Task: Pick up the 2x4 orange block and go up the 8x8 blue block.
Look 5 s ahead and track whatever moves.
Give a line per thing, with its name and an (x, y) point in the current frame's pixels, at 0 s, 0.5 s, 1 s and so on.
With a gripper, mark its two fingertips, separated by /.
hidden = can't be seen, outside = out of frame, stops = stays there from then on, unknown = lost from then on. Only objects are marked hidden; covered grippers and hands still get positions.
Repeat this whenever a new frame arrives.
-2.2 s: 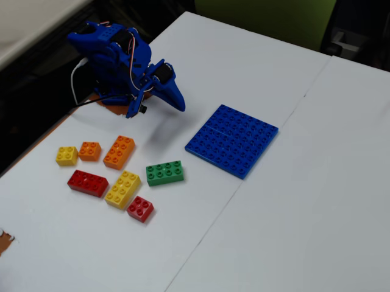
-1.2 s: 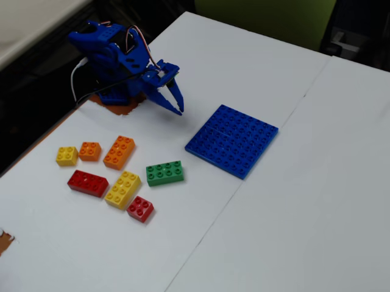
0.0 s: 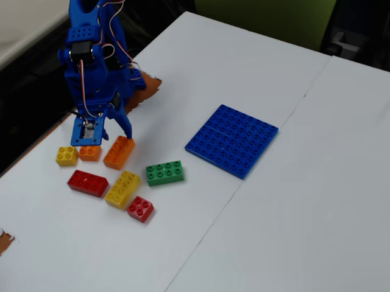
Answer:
orange 2x4 block: (119, 152) (118, 152) (118, 151) (128, 138) (158, 108) (201, 104) (228, 119) (230, 118) stops
gripper: (108, 141)/(127, 141) (104, 151)/(125, 152) (107, 155)/(126, 157) (113, 153)/(126, 153) (151, 112)/(165, 105) (201, 105)/(213, 96) (227, 132)/(237, 123) (229, 126)/(239, 117) stops

